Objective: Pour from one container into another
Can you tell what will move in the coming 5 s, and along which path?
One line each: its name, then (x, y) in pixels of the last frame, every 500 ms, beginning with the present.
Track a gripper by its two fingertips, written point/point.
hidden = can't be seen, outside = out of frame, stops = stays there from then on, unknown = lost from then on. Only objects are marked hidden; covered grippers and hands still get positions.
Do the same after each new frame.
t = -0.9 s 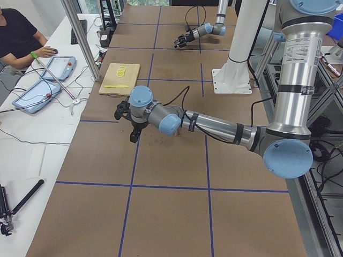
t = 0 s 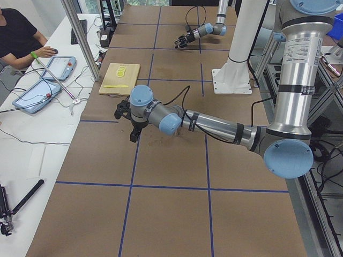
robot's left gripper: (136, 140)/(143, 125) (136, 140)/(143, 125) (136, 139)/(143, 125) (135, 139)/(143, 124) (135, 139)/(143, 125) (135, 140)/(143, 125) (135, 140)/(143, 125) (135, 140)/(143, 125) (135, 139)/(143, 125) (134, 140)/(142, 126) (130, 159)/(139, 143)
robot's right gripper: (175, 48)/(174, 44) (175, 48)/(174, 43) (176, 49)/(175, 43) (176, 49)/(174, 43) (177, 48)/(175, 43) (181, 45)/(179, 40) (186, 44)/(183, 40) (186, 39)/(183, 35) (178, 28)/(176, 24) (168, 14)/(167, 9) (165, 5)/(165, 1)

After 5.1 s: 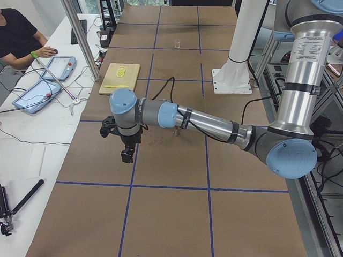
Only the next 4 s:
robot's left gripper: (131, 161)/(139, 144) (134, 161)/(141, 143) (134, 172)/(142, 155) (132, 172)/(140, 156) (140, 178)/(147, 161) (145, 179)/(151, 161) (151, 184)/(156, 166) stops
robot's right gripper: (165, 5)/(165, 1) (167, 5)/(167, 1) (168, 7)/(167, 3) (168, 11)/(168, 7) (168, 11)/(168, 7) (167, 10)/(166, 6) (167, 10)/(166, 6) (167, 10)/(167, 6) (169, 11)/(169, 7)

